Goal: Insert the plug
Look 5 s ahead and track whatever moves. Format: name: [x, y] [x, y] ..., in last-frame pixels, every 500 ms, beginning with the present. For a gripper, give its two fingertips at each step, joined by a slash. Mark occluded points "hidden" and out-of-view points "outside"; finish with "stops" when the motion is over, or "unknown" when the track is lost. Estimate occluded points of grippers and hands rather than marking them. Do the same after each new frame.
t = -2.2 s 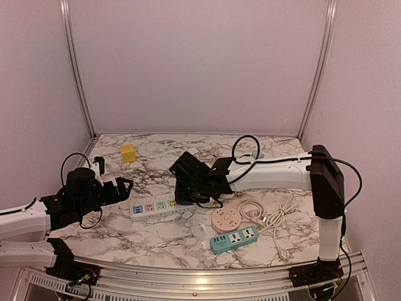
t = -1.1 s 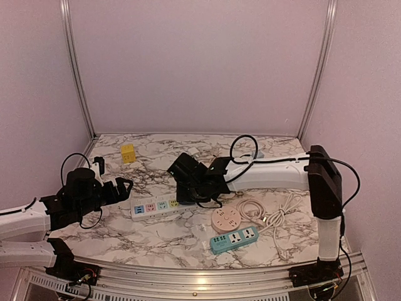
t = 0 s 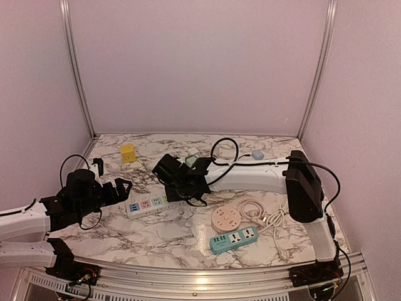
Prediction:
robot's left gripper: [111, 189]/[131, 183] [124, 172]/[142, 164] [154, 170]/[169, 164] [164, 179]/[173, 177] [172, 177]/[175, 176] [171, 179]/[174, 178] [172, 178]/[176, 177] [170, 173]/[180, 172] [144, 144]/[163, 137] [130, 140]/[150, 132] [136, 158]/[157, 151]
robot's right gripper: [172, 193]/[186, 190] [173, 192]/[186, 187] [174, 192]/[186, 186] [174, 192]/[186, 186] [175, 193]/[186, 187] [174, 194]/[186, 188] [175, 193]/[189, 185] [179, 192]/[199, 178] [201, 184]/[223, 168] [233, 187]/[257, 174] [256, 170]/[277, 168]

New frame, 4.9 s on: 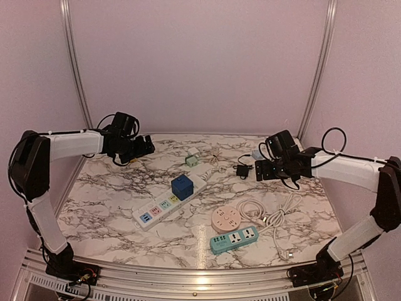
black plug adapter with thin cord: [242, 171] [242, 171] [241, 171] [247, 172] [243, 171] [234, 160] [227, 170] [220, 171] [214, 173] [212, 176] [211, 178]
robot's left gripper: [134, 156]/[154, 149] [144, 169]/[165, 165] [135, 166]/[157, 164] [136, 170]/[157, 169] [140, 172]/[161, 171] [159, 156]/[179, 155] [179, 145]/[196, 144] [194, 149]/[210, 150] [202, 163]/[217, 167] [211, 170]/[221, 173] [217, 173]/[220, 174]
robot's right gripper: [257, 171]/[279, 169] [239, 172]/[258, 168] [236, 173]/[250, 164] [242, 173]/[248, 169] [237, 173]/[242, 170] [227, 158]/[232, 152] [220, 170]/[225, 162] [213, 174]/[218, 165] [210, 172]/[215, 162] [208, 177]/[213, 167] [206, 180]/[215, 162]

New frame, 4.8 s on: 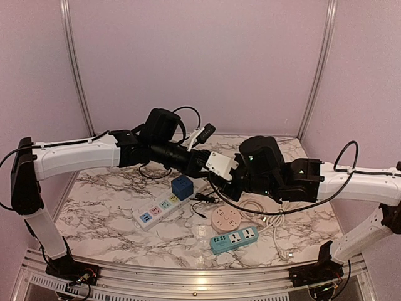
black plug adapter with thin cord: [212, 177] [209, 178] [204, 181] [199, 177] [199, 175] [196, 175] [195, 175] [182, 174] [170, 179] [162, 191] hidden
robot's left gripper: [216, 172]/[219, 173] [212, 178]/[215, 178] [200, 175]/[202, 175] [196, 175]/[195, 173] [196, 173]/[195, 170] [194, 174]/[194, 171] [194, 176]/[193, 172] [186, 173]/[182, 158] [132, 163]/[143, 153] [115, 183]/[131, 174] [116, 201]/[134, 195]
robot's right gripper: [208, 178]/[213, 168] [208, 188]/[222, 155] [221, 204]/[228, 170] [209, 192]/[216, 162] [204, 187]/[208, 166] [202, 183]/[204, 167] [200, 182]/[200, 175] [192, 180]/[190, 174] [170, 193]/[167, 186] [167, 206]/[164, 201] [176, 200]/[173, 196]

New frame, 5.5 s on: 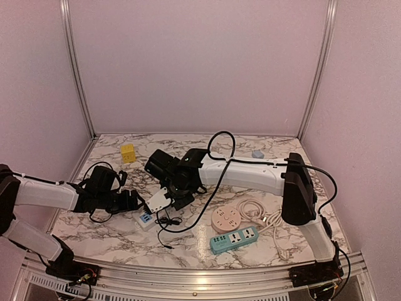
white power strip with coloured sockets: [170, 201] [170, 202] [172, 203] [174, 204] [176, 206] [177, 207] [177, 208] stops
robot's left gripper: [129, 206]/[144, 202] [143, 207]/[155, 206] [151, 209]/[160, 209] [151, 209]/[161, 209] [156, 212]/[164, 212] [157, 212]/[165, 212] [158, 212]/[166, 212] [159, 213]/[167, 213] stops
robot's right gripper: [175, 200]/[172, 196] [174, 200]/[171, 196] [177, 202]/[174, 197] [179, 203]/[176, 198] [180, 203]/[176, 199] [183, 204]/[179, 200] stops

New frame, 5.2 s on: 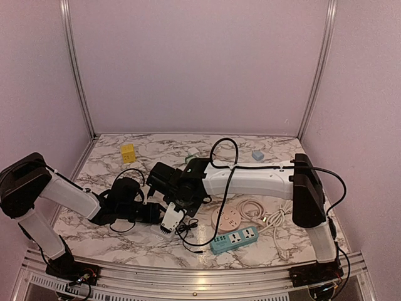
white power strip with coloured sockets: [180, 210] [184, 213] [185, 213] [185, 213] [186, 214] stops
robot's left gripper: [162, 215]/[170, 216] [168, 217]/[176, 218] [169, 217]/[178, 219] [169, 217]/[177, 219] [169, 217]/[178, 219] [171, 220]/[180, 222] stops
robot's right gripper: [184, 206]/[179, 203] [187, 208]/[182, 205] [188, 207]/[183, 204] [188, 207]/[183, 204] [185, 206]/[178, 202] [184, 205]/[177, 200] [192, 209]/[185, 203] [197, 208]/[191, 201] [198, 201]/[193, 192] [194, 187]/[193, 175] [189, 167]/[200, 151]

